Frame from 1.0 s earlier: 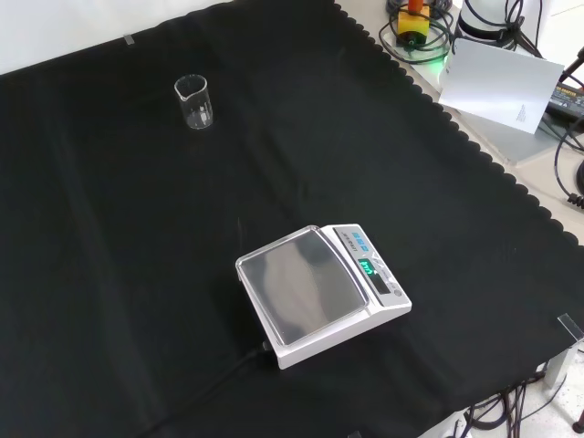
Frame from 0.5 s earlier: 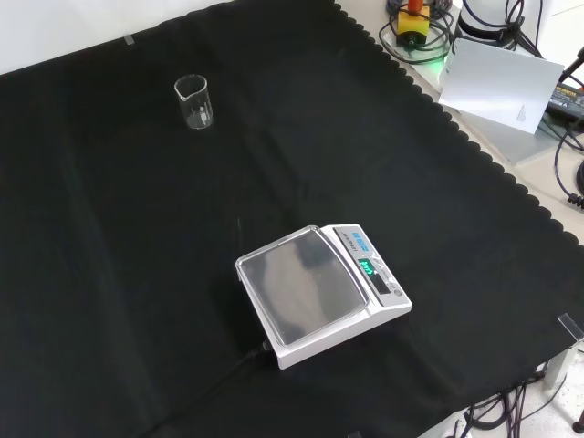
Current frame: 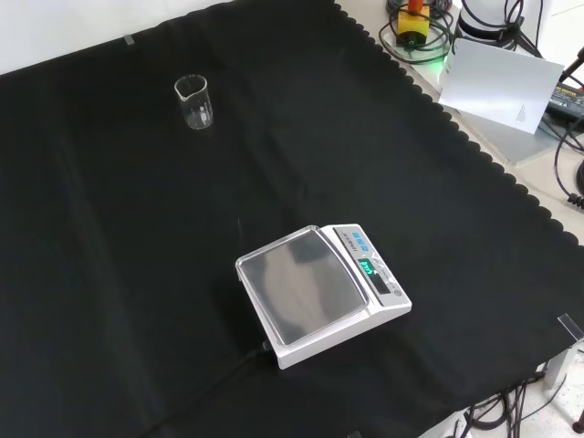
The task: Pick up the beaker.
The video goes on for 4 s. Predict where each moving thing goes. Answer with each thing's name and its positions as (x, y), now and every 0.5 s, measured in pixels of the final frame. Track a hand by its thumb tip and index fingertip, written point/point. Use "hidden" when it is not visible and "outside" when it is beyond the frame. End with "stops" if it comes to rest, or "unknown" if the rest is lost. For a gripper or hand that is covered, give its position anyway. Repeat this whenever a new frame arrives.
white five-fingered robot hand: outside outside outside (237, 62)/(168, 30) (208, 81)/(146, 50) (199, 98)/(140, 69) (202, 106)/(143, 78) (204, 114)/(149, 87) (204, 115)/(164, 90)

